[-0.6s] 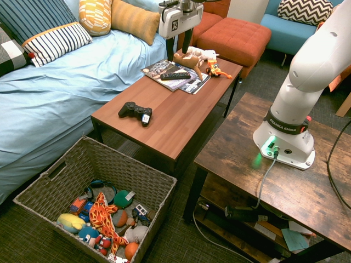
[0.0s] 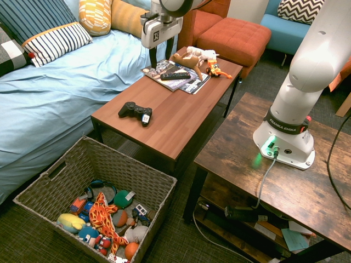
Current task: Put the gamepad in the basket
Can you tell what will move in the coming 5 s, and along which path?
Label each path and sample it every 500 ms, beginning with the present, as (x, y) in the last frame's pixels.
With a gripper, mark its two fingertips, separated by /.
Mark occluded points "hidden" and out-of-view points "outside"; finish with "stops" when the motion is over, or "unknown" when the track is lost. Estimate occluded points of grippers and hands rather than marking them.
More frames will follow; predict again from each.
black gamepad: (135, 112) (135, 112) (135, 112) (135, 112) (135, 112) (136, 112) (136, 109) (125, 120) (105, 141) (103, 158) (106, 181)
robot gripper: (154, 68)/(167, 60) (147, 84)/(159, 75) (140, 101)/(152, 91) (134, 115)/(146, 104) (135, 118)/(146, 107) (135, 119)/(143, 110) (134, 114)/(142, 107) (123, 124)/(131, 117) (104, 146)/(112, 138) (101, 164)/(109, 155) (104, 186)/(112, 178)

